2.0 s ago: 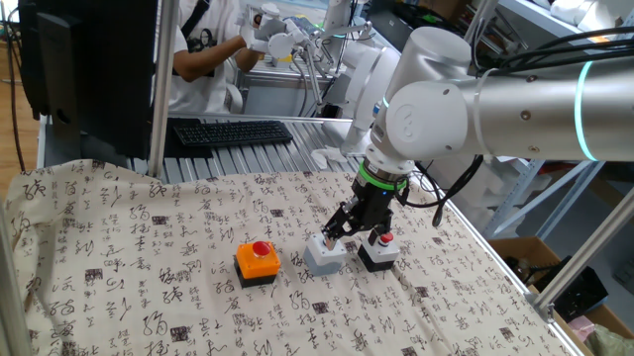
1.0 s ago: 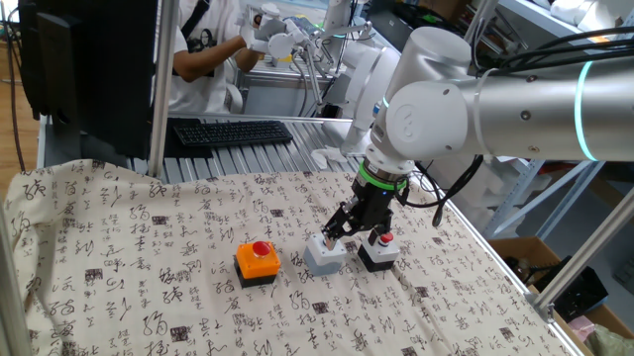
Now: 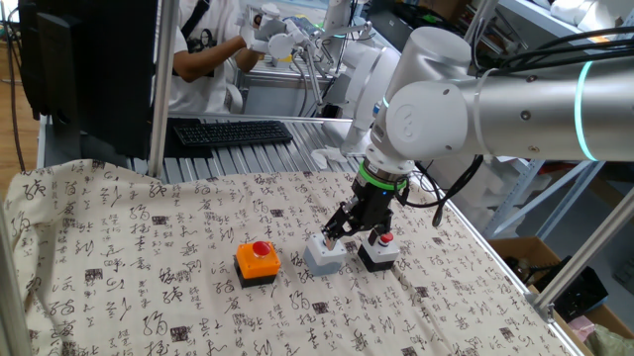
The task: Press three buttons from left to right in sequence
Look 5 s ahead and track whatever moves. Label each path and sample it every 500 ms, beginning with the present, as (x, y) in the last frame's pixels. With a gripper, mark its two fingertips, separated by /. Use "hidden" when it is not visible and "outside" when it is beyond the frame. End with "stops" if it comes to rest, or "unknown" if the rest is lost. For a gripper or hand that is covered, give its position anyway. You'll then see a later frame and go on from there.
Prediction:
gripper: (328, 249)/(368, 245) (328, 249)/(367, 246) (337, 249)/(355, 253) (345, 252)/(346, 252) (345, 251)/(345, 251) (344, 246)/(344, 246) (349, 243)/(349, 243) (353, 239)/(353, 239) stops

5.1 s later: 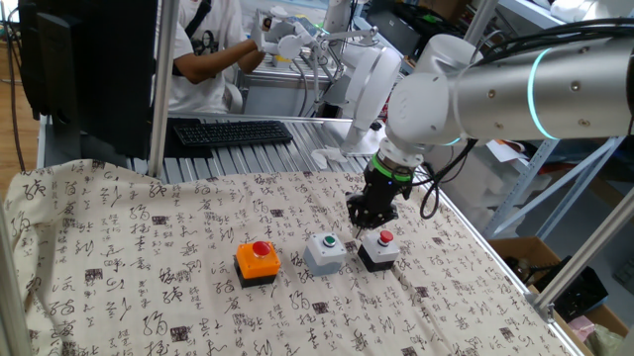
gripper: (353, 237)/(353, 237) (354, 237)/(354, 237) (354, 237)/(354, 237) (354, 237)/(354, 237) (353, 237)/(353, 237) (354, 237)/(354, 237) (354, 236)/(354, 236) (360, 232)/(360, 232) (368, 229)/(368, 229) (376, 233)/(376, 233) (383, 233)/(383, 233)

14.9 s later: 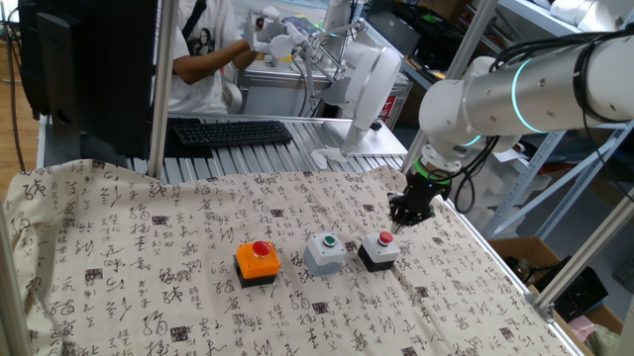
gripper: (393, 232)/(393, 232) (394, 232)/(394, 232) (391, 232)/(391, 232) (382, 233)/(382, 233) (373, 234)/(373, 234) (367, 235)/(367, 235) stops

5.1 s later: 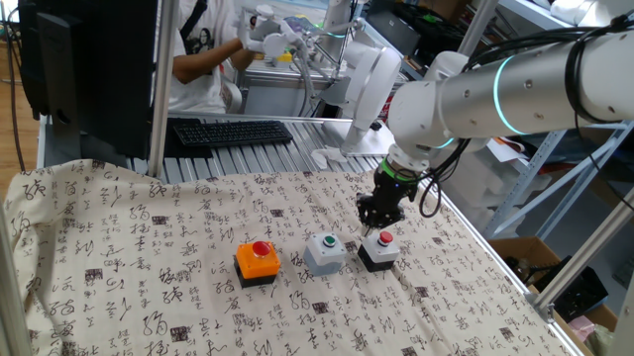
gripper: (363, 235)/(363, 235) (363, 235)/(363, 235) (363, 235)/(363, 235) (363, 235)/(363, 235) (363, 234)/(363, 234) (360, 234)/(360, 234) (353, 234)/(353, 234) (347, 234)/(347, 234) (341, 236)/(341, 236) (336, 237)/(336, 237) (331, 237)/(331, 237)

